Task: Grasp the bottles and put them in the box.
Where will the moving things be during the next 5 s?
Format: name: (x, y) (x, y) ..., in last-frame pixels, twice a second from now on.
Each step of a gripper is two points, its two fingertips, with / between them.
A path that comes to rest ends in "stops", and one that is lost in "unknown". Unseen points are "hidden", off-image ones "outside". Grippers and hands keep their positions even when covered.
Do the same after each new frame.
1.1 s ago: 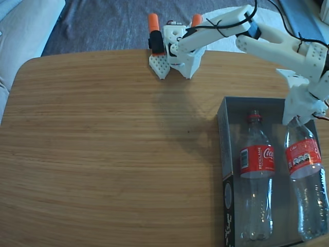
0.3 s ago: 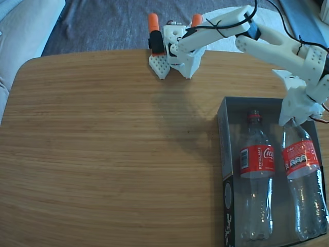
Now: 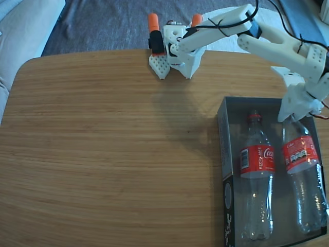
clear plastic bottle with red label: (303, 171) (304, 170) (296, 171) (293, 173) (291, 174) (292, 173) (293, 172) (294, 172) (295, 172) (297, 172) (291, 173)
gripper: (281, 121)/(289, 120) (281, 120)/(289, 119) (281, 120)/(297, 120) (277, 136)/(297, 139) (272, 140)/(272, 141) (216, 142)/(217, 142) (177, 123)/(177, 123) (168, 102)/(168, 102) (169, 102)/(169, 103) (170, 100)/(170, 100) (168, 104)/(168, 104)

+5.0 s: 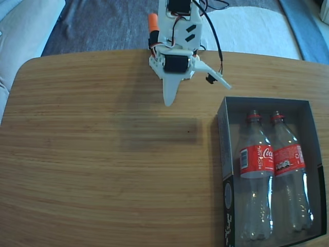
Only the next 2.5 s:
gripper: (168, 104)/(168, 104) (169, 111)/(169, 111) (172, 112)/(172, 112) stops

